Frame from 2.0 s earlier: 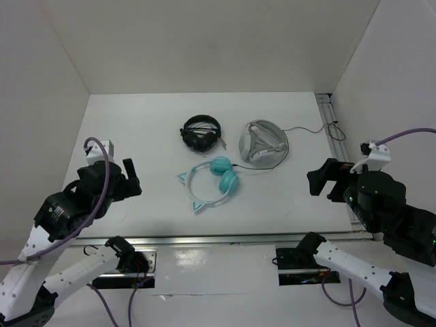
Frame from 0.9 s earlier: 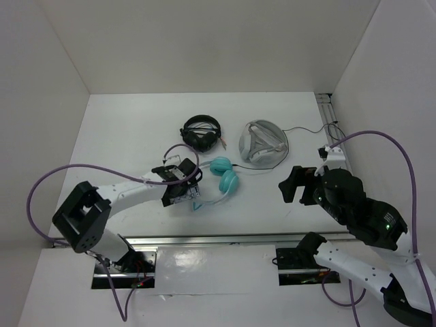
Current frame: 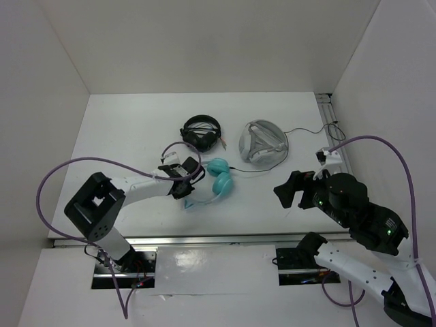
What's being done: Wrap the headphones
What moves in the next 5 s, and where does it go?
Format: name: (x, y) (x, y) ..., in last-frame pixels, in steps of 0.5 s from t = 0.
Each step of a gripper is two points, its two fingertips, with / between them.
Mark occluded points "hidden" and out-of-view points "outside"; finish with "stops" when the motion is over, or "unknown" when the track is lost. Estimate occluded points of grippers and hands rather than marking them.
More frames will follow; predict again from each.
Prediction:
teal cat-ear headphones: (203, 182) (186, 193) (169, 178) (167, 172) (166, 160) (155, 151) (146, 147) (169, 172) (201, 201) (210, 214) (206, 203)
thin black headphone cable: (292, 143) (291, 171) (279, 201) (279, 204) (279, 198) (276, 190) (270, 183) (257, 178) (253, 195) (252, 203) (242, 201)
robot's left gripper: (183, 193)/(183, 193) (156, 194)/(156, 194) (138, 174)/(138, 174) (134, 169)/(134, 169) (134, 158)/(135, 158) (121, 151)/(121, 151) (112, 150)/(112, 150) (136, 162)/(136, 162) (188, 186)/(188, 186) (192, 190)/(192, 190) (185, 180)/(185, 180)
robot's right gripper: (274, 188)/(298, 184) (256, 195)/(271, 179) (225, 187)/(235, 167) (241, 183)/(253, 161) (224, 197)/(234, 179) (221, 199)/(230, 187) (233, 186)/(233, 186) (244, 160)/(244, 160) (229, 174)/(229, 174) (230, 175)/(230, 175) (223, 181)/(225, 179)

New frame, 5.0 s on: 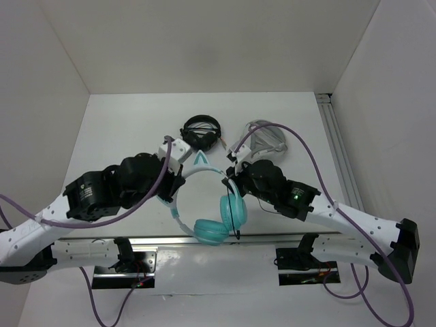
teal cat-ear headphones: (206, 202) (208, 184) (193, 154) (162, 138) (169, 155) (197, 207) (199, 213) (191, 213) (193, 204) (193, 200) (195, 196)
thin black headphone cable: (242, 201) (228, 188) (211, 161) (176, 165) (174, 184) (204, 203) (209, 204) (198, 209) (198, 199) (199, 195) (200, 190)
robot's left gripper: (184, 179)/(184, 179) (179, 166)/(179, 166) (159, 149)/(159, 149) (126, 148)/(126, 148) (138, 159)/(138, 159) (177, 190)/(177, 190) (172, 200)/(172, 200) (165, 192)/(165, 192) (165, 188)/(165, 188) (166, 187)/(166, 187) (167, 184)/(167, 184)
robot's right gripper: (222, 181)/(224, 178) (203, 186)/(211, 178) (200, 194)/(200, 194) (182, 235)/(182, 235) (192, 223)/(192, 223) (231, 175)/(231, 175) (248, 146)/(250, 145) (219, 176)/(226, 170) (208, 187)/(218, 173) (207, 192)/(216, 178) (200, 209)/(205, 194)

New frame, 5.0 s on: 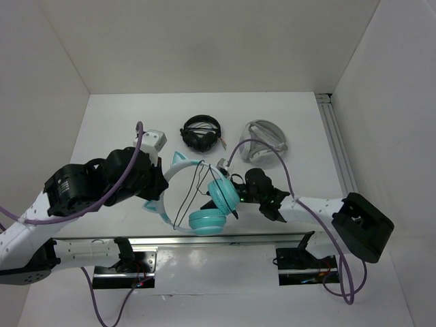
teal cat-ear headphones: (195, 196) (196, 194) (190, 182) (176, 162) (179, 181) (194, 209) (202, 215) (200, 215) (200, 212) (201, 207) (202, 205)
thin black headphone cable: (200, 190) (200, 188) (196, 177) (179, 169) (180, 183) (197, 205) (203, 211) (201, 212) (202, 209) (203, 205) (204, 202)
robot's left gripper: (166, 183)/(166, 183) (167, 182)/(167, 182) (160, 176)/(160, 176) (144, 163)/(144, 163) (149, 176)/(149, 176) (172, 194)/(173, 194) (183, 200)/(183, 200) (183, 199)/(183, 199) (179, 198)/(179, 198) (178, 195)/(178, 195) (180, 192)/(180, 192)
robot's right gripper: (200, 208)/(206, 194) (198, 203)/(206, 190) (199, 202)/(199, 202) (179, 240)/(179, 240) (185, 227)/(185, 227) (211, 210)/(211, 210) (220, 196)/(221, 194) (218, 190)/(221, 186) (212, 188)/(216, 182) (212, 186)/(220, 177) (215, 186)/(227, 173)

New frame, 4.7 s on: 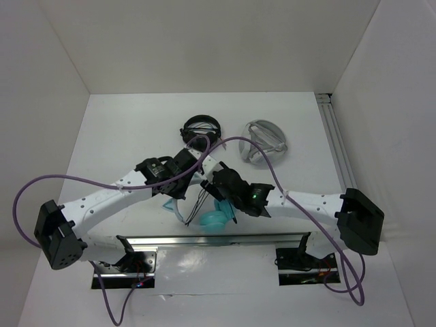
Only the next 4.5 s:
teal cat-ear headphones: (202, 205) (202, 204) (213, 200) (226, 197) (214, 180) (172, 141) (135, 114) (127, 118) stops
thin black headphone cable: (204, 203) (204, 201) (215, 195) (228, 192) (215, 176) (171, 140) (134, 116) (126, 119) stops
robot's left gripper: (179, 193)/(179, 193) (178, 192)/(178, 192) (183, 190)/(183, 190) (207, 190)/(207, 190) (202, 182)/(202, 182) (138, 141)/(138, 141) (116, 127)/(116, 127) (106, 137)/(119, 124) (99, 131)/(115, 114) (92, 155)/(115, 149)
robot's right gripper: (213, 185)/(223, 174) (217, 179)/(234, 165) (228, 163)/(253, 153) (252, 157)/(279, 152) (252, 164)/(278, 158) (245, 167)/(271, 160) (235, 176)/(260, 166) (235, 180)/(258, 170) (225, 168)/(250, 158) (265, 136)/(294, 130)

